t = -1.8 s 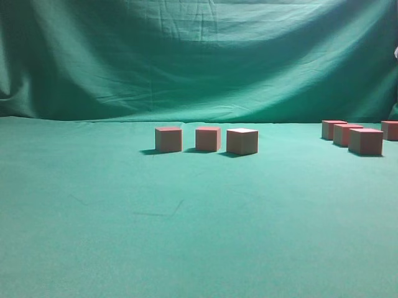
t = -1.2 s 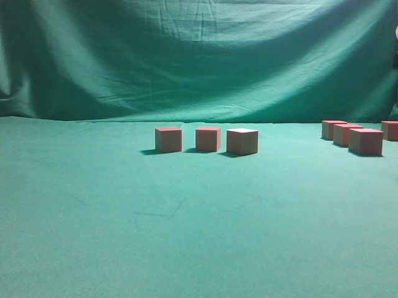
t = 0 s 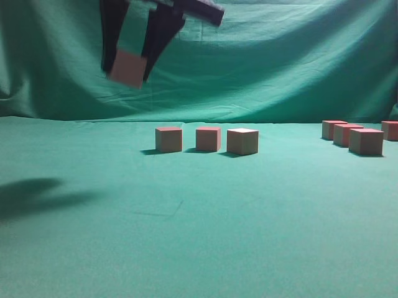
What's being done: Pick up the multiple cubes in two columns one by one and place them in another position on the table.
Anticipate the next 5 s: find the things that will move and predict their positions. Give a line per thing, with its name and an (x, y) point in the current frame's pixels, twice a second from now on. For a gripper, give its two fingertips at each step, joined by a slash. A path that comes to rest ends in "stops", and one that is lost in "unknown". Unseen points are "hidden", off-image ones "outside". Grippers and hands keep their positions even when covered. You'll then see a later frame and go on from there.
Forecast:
pink cube: (127, 69) (138, 124) (142, 129) (141, 135) (141, 138) (142, 138) (141, 141) (140, 145) stops
black gripper: (106, 73)/(144, 80) (122, 131)/(155, 131) (126, 136)/(157, 135) (126, 142)/(157, 141) (126, 146)/(157, 145) (127, 146)/(158, 144) (126, 149)/(157, 148) (124, 152)/(155, 151) (123, 152)/(155, 151) (118, 153)/(161, 150) (108, 109)/(158, 108)

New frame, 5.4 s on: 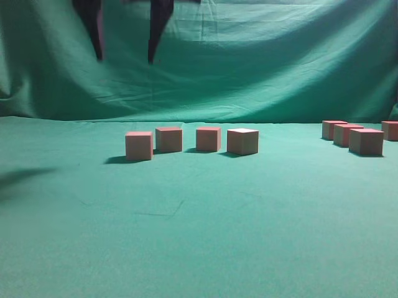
pink cube: (366, 142) (366, 142) (366, 142) (366, 142) (366, 142) (366, 142) (366, 142) (367, 142) (320, 108) (245, 58) (181, 95)
black gripper: (100, 60)/(150, 62) outside outside outside (380, 87)/(397, 84) (352, 116)/(397, 114) (340, 137)/(393, 134) (347, 144)/(383, 140) (302, 110)/(331, 106) (224, 61)/(255, 55) (161, 99)/(190, 92)

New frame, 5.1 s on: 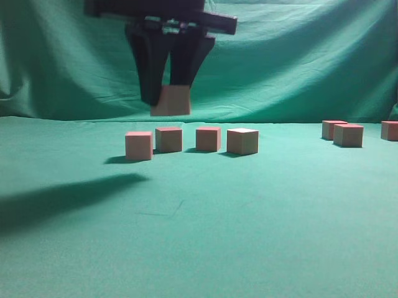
pink cube: (170, 101) (162, 142) (154, 149) (152, 148) (153, 151) stops
black gripper: (151, 105)/(179, 98) (143, 148)/(170, 139) (136, 154)/(163, 145) (134, 152)/(161, 145) (134, 156)/(162, 148) (135, 158)/(165, 150) (120, 141)/(181, 132) outside outside outside outside

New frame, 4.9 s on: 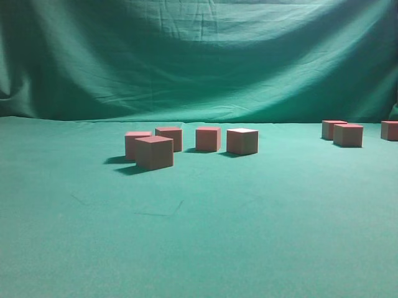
pink cube: hidden hidden hidden hidden hidden hidden hidden (342, 70) (274, 106) (208, 141) (197, 155)
black gripper: outside (397, 113)/(397, 111) (397, 132)/(397, 130) (396, 140)/(397, 138) (397, 141)/(397, 139) (397, 141)/(397, 139) (380, 107)/(393, 103) (326, 75)/(354, 68) (258, 113)/(284, 102) (194, 151)/(215, 136) (182, 163)/(204, 150)

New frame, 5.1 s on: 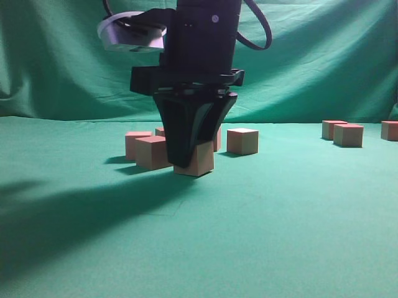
pink cube: (194, 158) (193, 157) (189, 150) (186, 149) (189, 157) (194, 155) (195, 156) stops
black gripper: (180, 166)/(201, 153) (178, 166)/(200, 152) (175, 159)/(197, 145) (172, 158)/(194, 144) (176, 166)/(197, 152) (181, 164)/(202, 150) (181, 168)/(205, 153) (176, 169)/(211, 150) (166, 147)/(208, 128) outside outside

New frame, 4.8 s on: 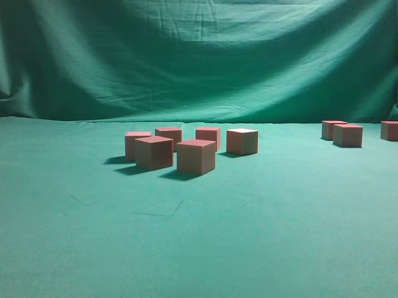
pink cube: (348, 135) (348, 135) (348, 135) (348, 135) (342, 111) (327, 51) (301, 24) (261, 47) (241, 95) (234, 137) (235, 151)
black gripper: outside (376, 52)/(397, 50) (352, 89)/(385, 87) (325, 130)/(365, 128) (321, 117)/(360, 115) (307, 56)/(342, 52) (281, 30)/(316, 24) (234, 57)/(278, 50) (216, 106)/(256, 98) (211, 146)/(248, 139) (213, 160)/(250, 153)

